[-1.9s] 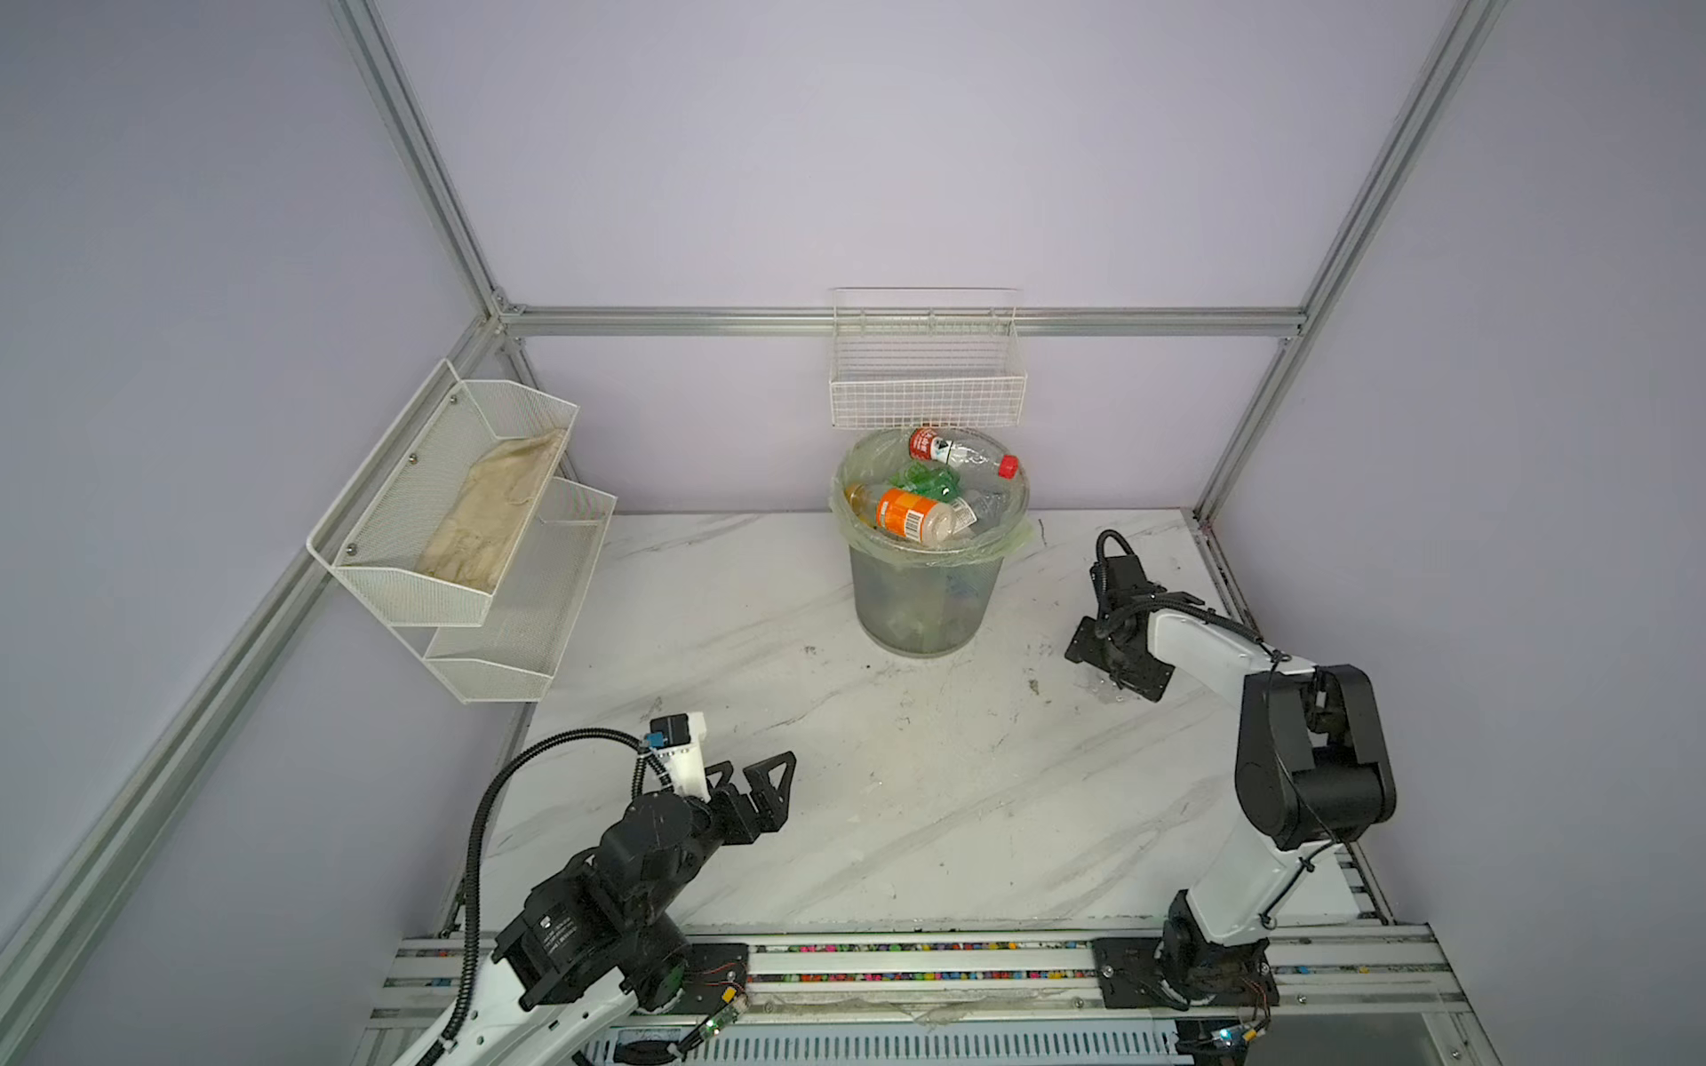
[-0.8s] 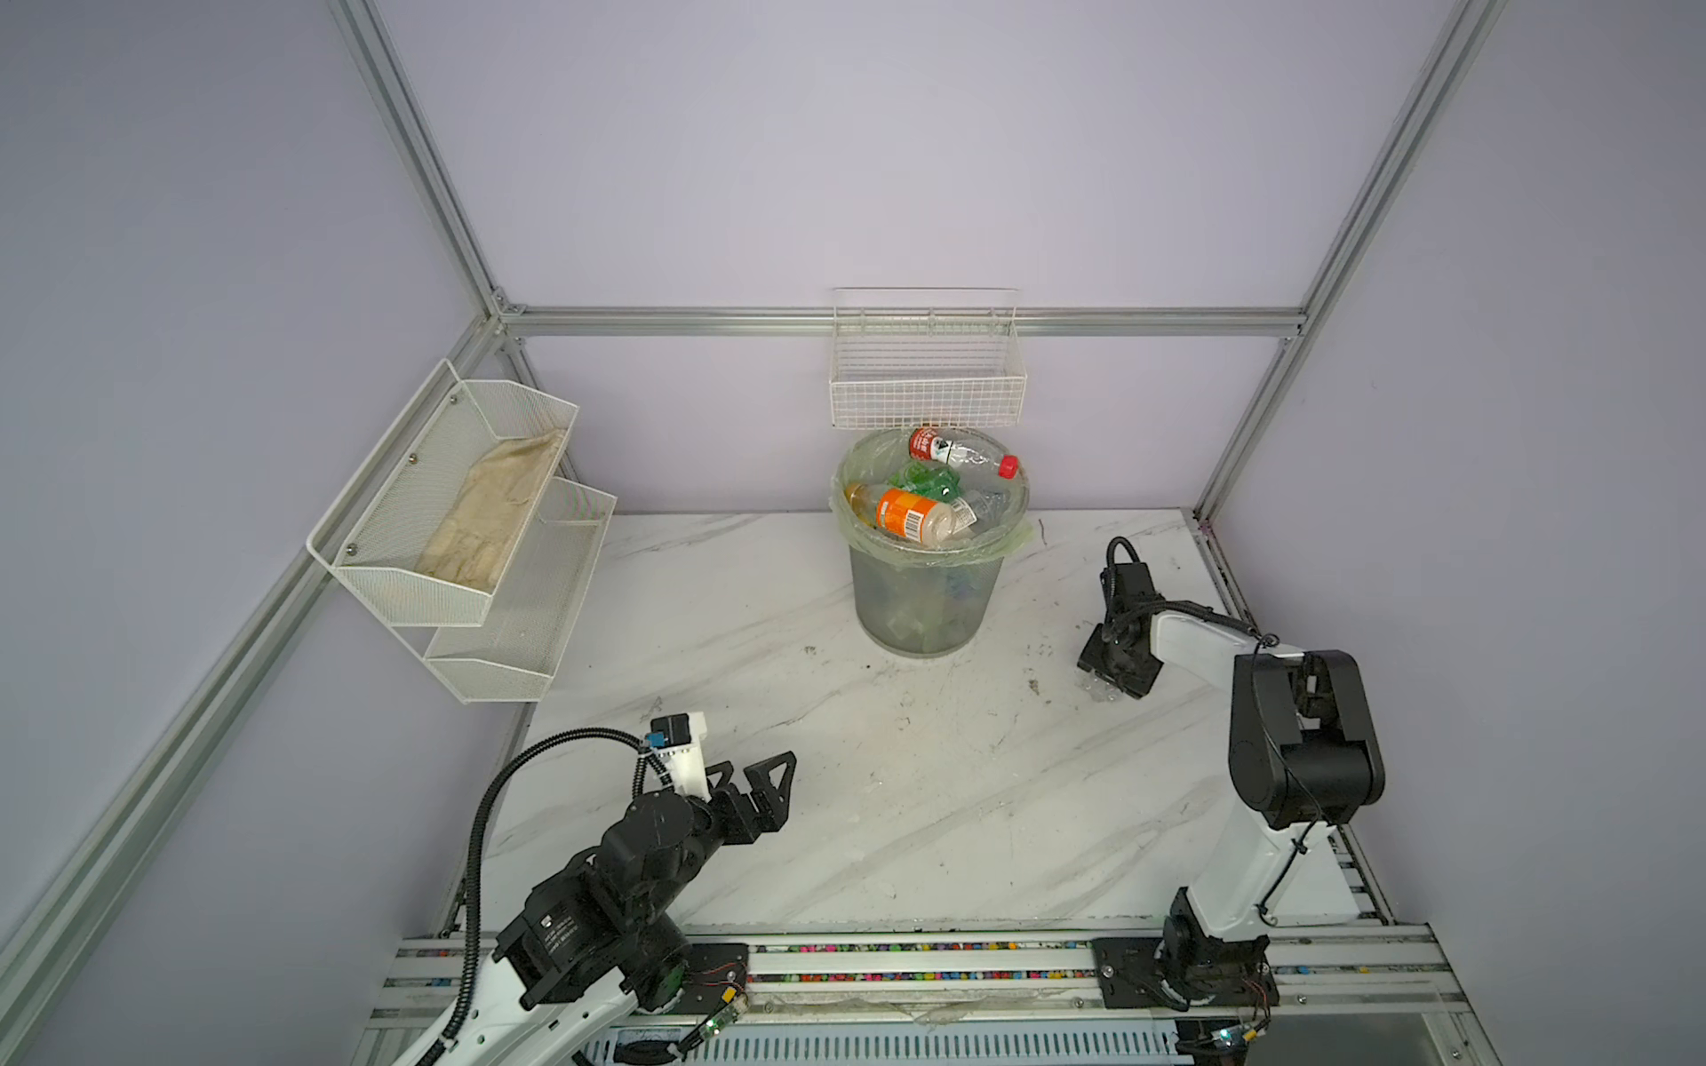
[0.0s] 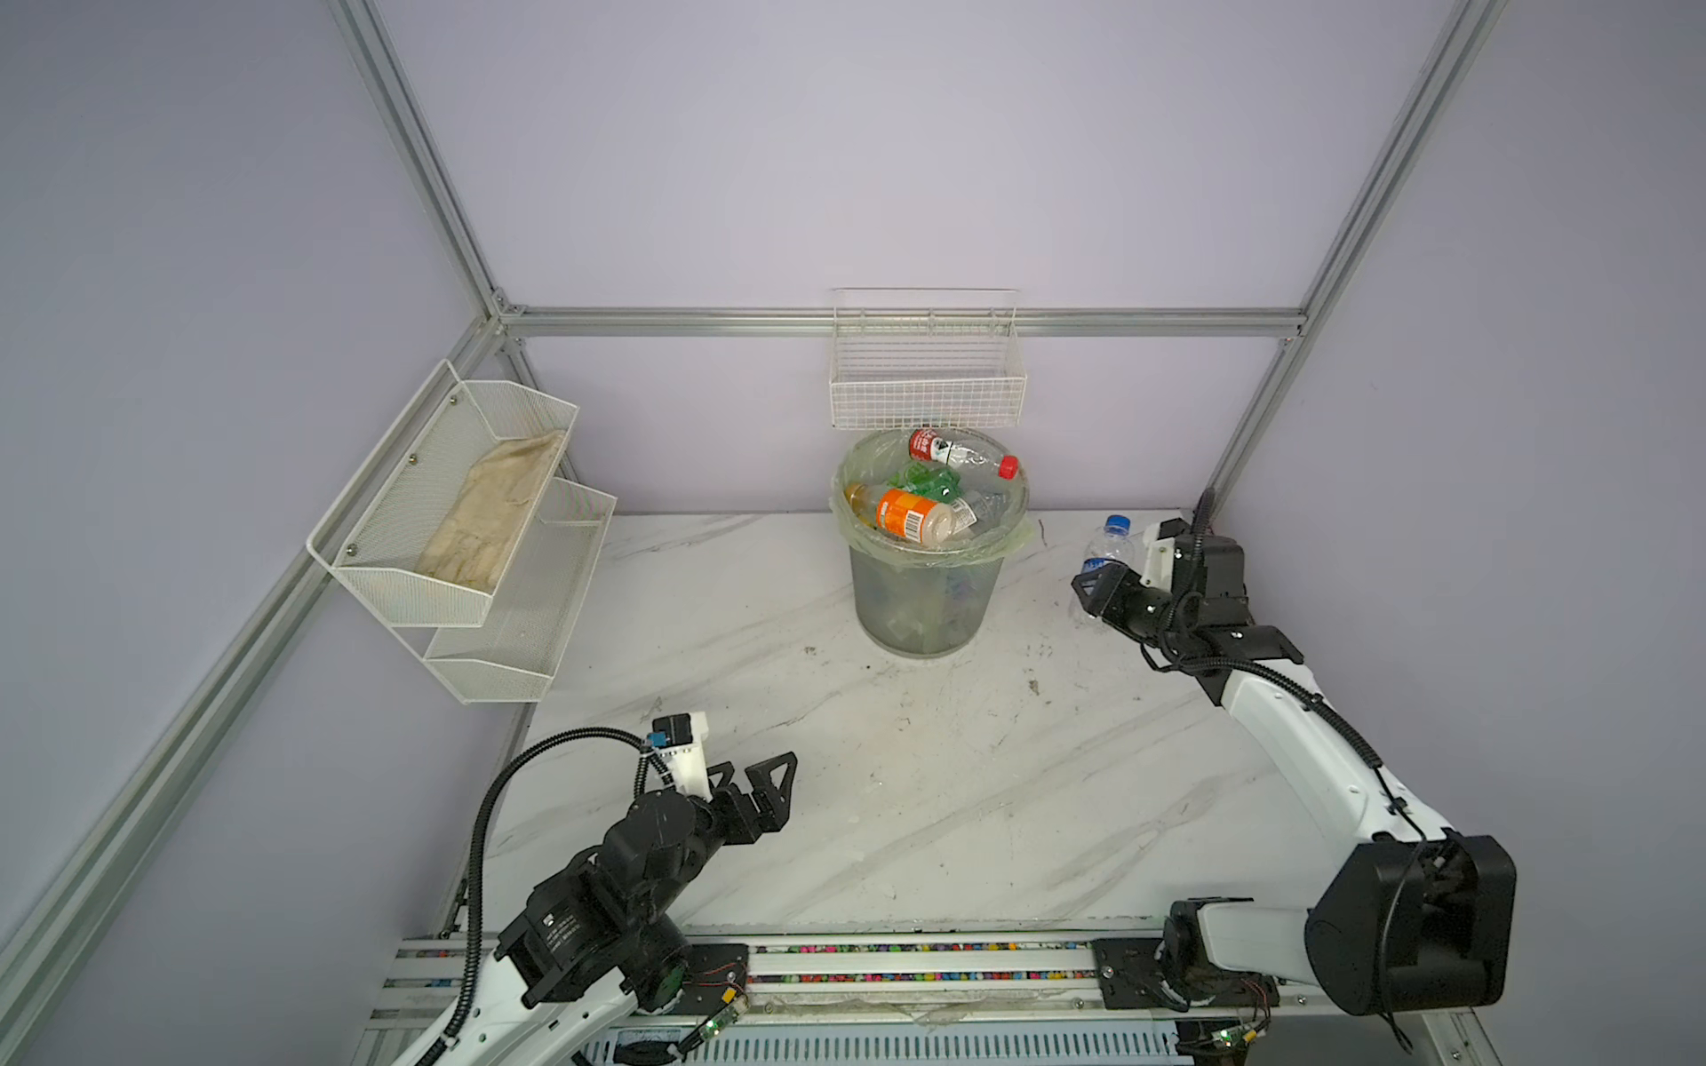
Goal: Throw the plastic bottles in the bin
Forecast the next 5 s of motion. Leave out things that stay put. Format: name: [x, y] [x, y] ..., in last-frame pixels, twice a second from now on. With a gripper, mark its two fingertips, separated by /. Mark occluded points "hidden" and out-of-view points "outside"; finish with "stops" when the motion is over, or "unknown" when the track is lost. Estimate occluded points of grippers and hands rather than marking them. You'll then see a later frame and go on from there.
clear bottle with blue cap: [1104, 568] [1069, 530] [1029, 498] [1058, 481] [1075, 478] [1057, 471] [1019, 457] [981, 454] [952, 491] stops
robot's right gripper: [1075, 580]/[1101, 596] [1044, 546]/[1056, 559] [1005, 523]/[1012, 531] [1027, 496]/[1046, 502] [1042, 502]/[1066, 507] [1045, 505]/[1071, 510] [1047, 485]/[1075, 489] [943, 486]/[1001, 493] [997, 435]/[1062, 444] [1033, 437]/[1101, 446] [1110, 462]/[1187, 471]

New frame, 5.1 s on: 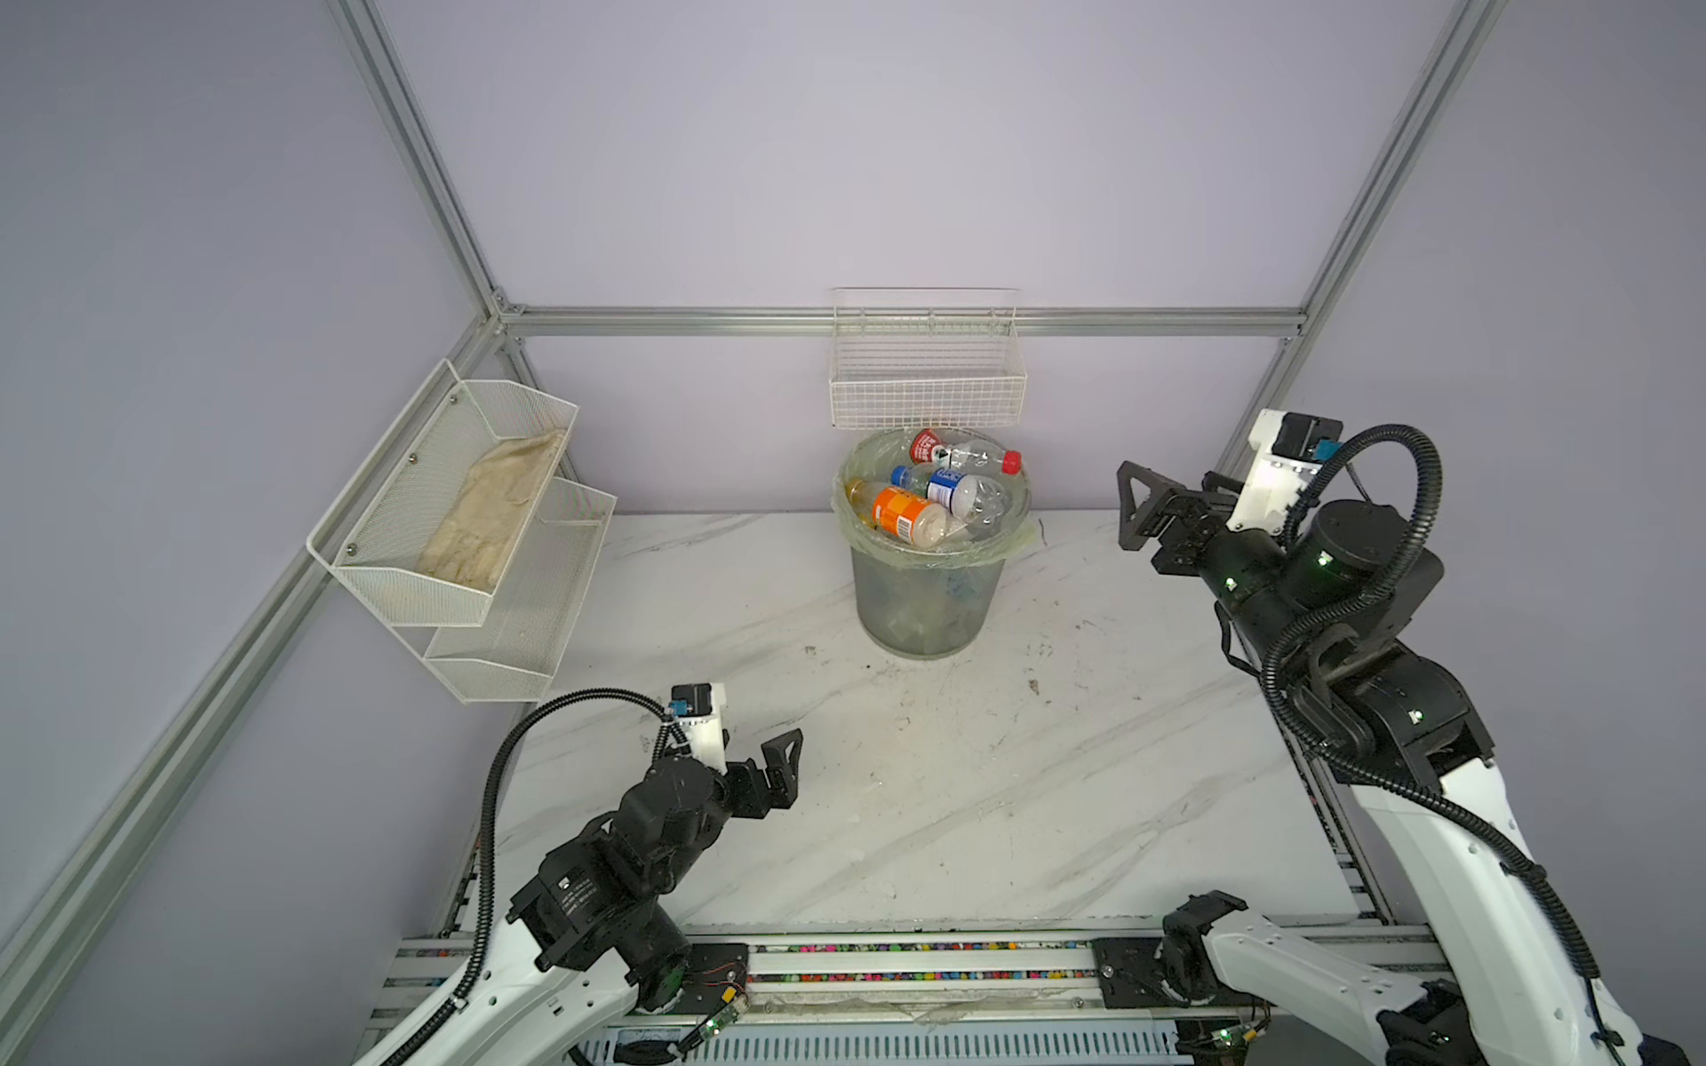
robot's left gripper: [731, 733]/[801, 734] [681, 702]/[762, 700] [656, 693]/[739, 686] [639, 700]/[717, 690] [649, 713]/[722, 707] [645, 708]/[719, 700] [635, 705]/[710, 692] [623, 698]/[697, 682] [626, 697]/[699, 681] [633, 688]/[705, 675] [626, 676]/[699, 659]
robot's right gripper: [1121, 468]/[1201, 477] [1140, 556]/[1224, 572] [1128, 635]/[1204, 655] [1128, 655]/[1198, 678] [1114, 667]/[1185, 693] [1119, 656]/[1189, 685] [1132, 645]/[1199, 677] [1129, 635]/[1195, 666] [1132, 623]/[1197, 656] stops

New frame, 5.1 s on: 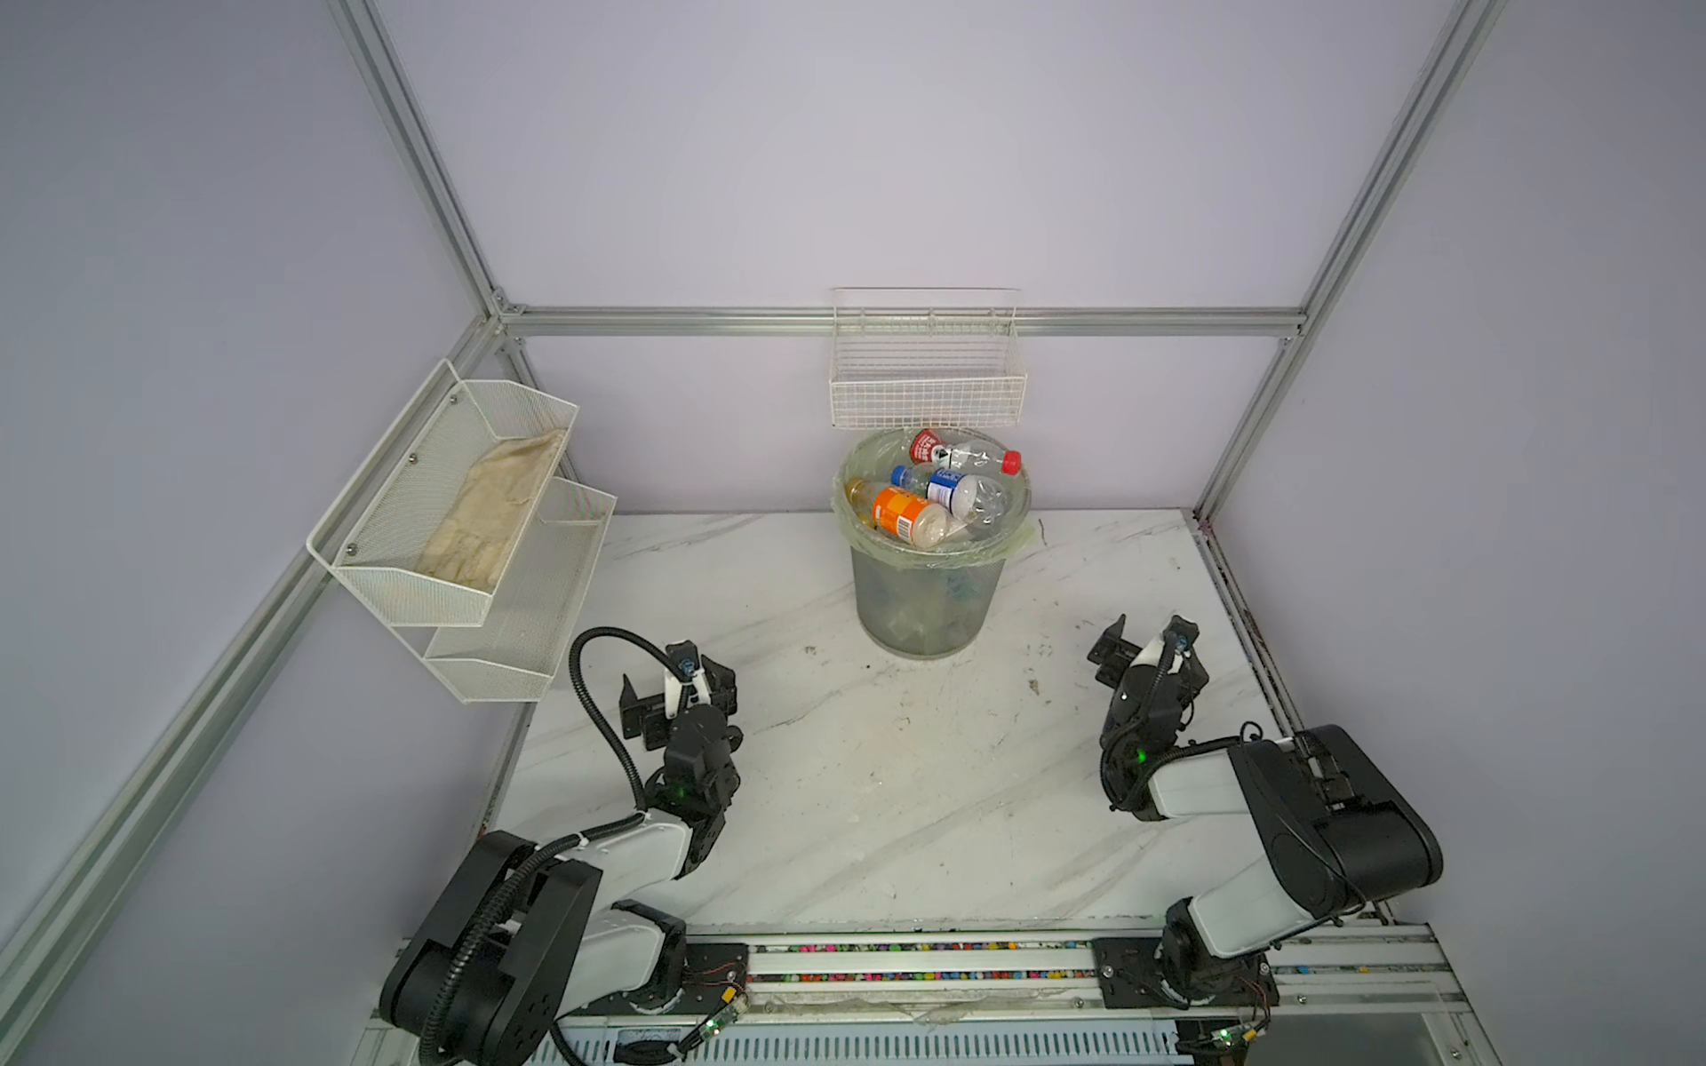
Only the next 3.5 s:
robot's right gripper: [1123, 617]/[1188, 646] [1120, 611]/[1186, 637] [1102, 659]/[1168, 674] [1087, 645]/[1154, 655] [1086, 642]/[1153, 652] [1089, 618]/[1155, 631] [1094, 616]/[1159, 629] [1100, 606]/[1164, 621]

